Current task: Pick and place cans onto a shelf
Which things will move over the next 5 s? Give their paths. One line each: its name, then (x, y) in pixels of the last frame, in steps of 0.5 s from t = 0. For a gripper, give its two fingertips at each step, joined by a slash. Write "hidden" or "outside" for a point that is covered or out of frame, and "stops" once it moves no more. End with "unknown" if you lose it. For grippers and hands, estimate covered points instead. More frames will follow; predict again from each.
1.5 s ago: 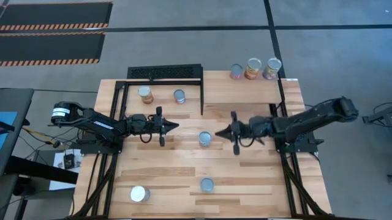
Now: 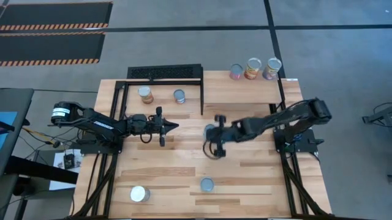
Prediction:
small can with red, white and blue label: (209, 133) hidden hidden (216, 75) stops
robot's left gripper: (179, 125)/(179, 125) (179, 125)/(179, 125) (179, 125)/(179, 125) (179, 125)/(179, 125) (179, 125)/(179, 125) (179, 125)/(179, 125) (179, 125)/(179, 125) (179, 125)/(179, 125) (175, 119)/(175, 119) (161, 108)/(161, 108) (154, 103)/(156, 105)
robot's right gripper: (208, 137)/(208, 136) (211, 95)/(211, 95) (214, 78)/(214, 78) (214, 76)/(214, 75) (212, 78)/(214, 75) (214, 77)/(215, 75) (215, 99)/(215, 98) (220, 120)/(220, 120) (225, 122)/(225, 122) (233, 125)/(233, 125) (235, 126)/(235, 125)

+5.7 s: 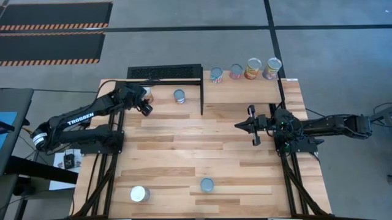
tall can with orange label: (146, 95) (146, 95) (157, 107) (168, 119) (186, 136) (195, 132) stops
robot's left gripper: (145, 95)/(149, 100) (144, 94)/(147, 99) (146, 97)/(146, 98) (166, 117)/(166, 117) (185, 132)/(185, 132) (196, 134)/(196, 135) (196, 133)/(196, 136) (192, 131)/(192, 132) (179, 126)/(179, 126) (173, 121)/(173, 121) (173, 122)/(173, 122)
robot's right gripper: (235, 126)/(235, 125) (235, 125)/(235, 124) (235, 125)/(235, 124) (235, 124)/(235, 123) (235, 124)/(235, 124) (235, 124)/(234, 124) (235, 124)/(235, 124) (235, 124)/(235, 124) (234, 125)/(234, 125) (230, 127)/(230, 125) (217, 128)/(217, 121)

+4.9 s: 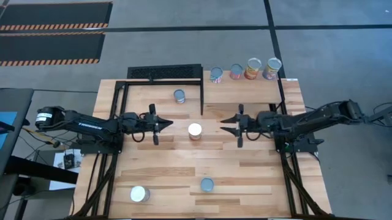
tall can with orange label: (195, 131) (195, 131) (197, 131) (199, 130) (211, 130) hidden hidden hidden hidden hidden hidden
robot's right gripper: (220, 128)/(221, 121) (204, 132)/(204, 124) (197, 137)/(197, 130) (197, 135)/(197, 133) (216, 133)/(216, 133) (245, 102)/(245, 101) (250, 84)/(250, 84) (250, 82)/(250, 82) (249, 82)/(250, 81) (247, 78)/(251, 74) (232, 103)/(232, 103)

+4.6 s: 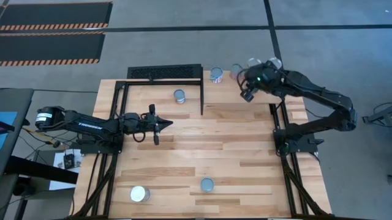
small can with green label: (207, 185) (207, 185) (207, 185) (207, 185) (207, 185) (208, 179) (212, 161) (216, 144) hidden hidden (236, 85)
robot's left gripper: (173, 122)/(173, 122) (175, 126)/(175, 126) (181, 129)/(181, 129) stops
robot's right gripper: (246, 80)/(249, 76) (228, 112)/(229, 111) (222, 148)/(222, 146) (214, 176)/(213, 168) (212, 193)/(209, 185) (212, 186)/(210, 183) (212, 171)/(212, 171) (219, 134)/(220, 134) (225, 98)/(225, 97) (231, 87)/(232, 86) (231, 86)/(232, 84)

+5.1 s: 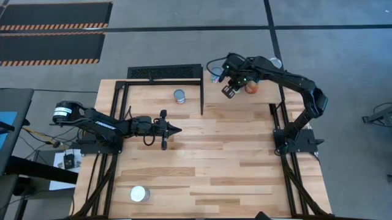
robot's left gripper: (182, 130)/(182, 130) (182, 130)/(182, 130) (182, 130)/(182, 130) (183, 127)/(183, 127) (181, 131)/(181, 131) (159, 166)/(159, 167) (143, 183)/(143, 188) (143, 184)/(142, 189) (141, 186)/(140, 191) (140, 187)/(139, 191) (138, 188)/(136, 192)
robot's right gripper: (231, 86)/(233, 84) (231, 85)/(233, 83) (228, 92)/(229, 91) (222, 132)/(222, 131) (227, 153)/(227, 153) stops

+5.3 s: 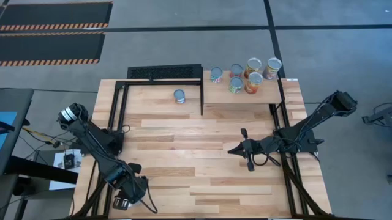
tall can with pale label: (132, 197) (134, 196) (143, 189) (162, 172) (182, 154) (201, 145) (205, 144) stops
robot's left gripper: (132, 190)/(130, 195) (134, 189)/(134, 190) (135, 189)/(134, 191) (138, 188)/(138, 188) (171, 150)/(171, 150) (196, 139)/(196, 139) (204, 137)/(204, 137) (203, 135)/(203, 138) (199, 136)/(199, 136) (190, 132)/(190, 132) (182, 126)/(182, 126)
robot's right gripper: (228, 153)/(228, 153) (228, 153)/(228, 153) (228, 153)/(228, 153) (228, 153)/(228, 153) (228, 153)/(228, 153) (228, 153)/(228, 153) (228, 154)/(228, 153) (228, 154)/(228, 153) (229, 156)/(229, 155) (225, 143)/(225, 142) (222, 140)/(222, 135)

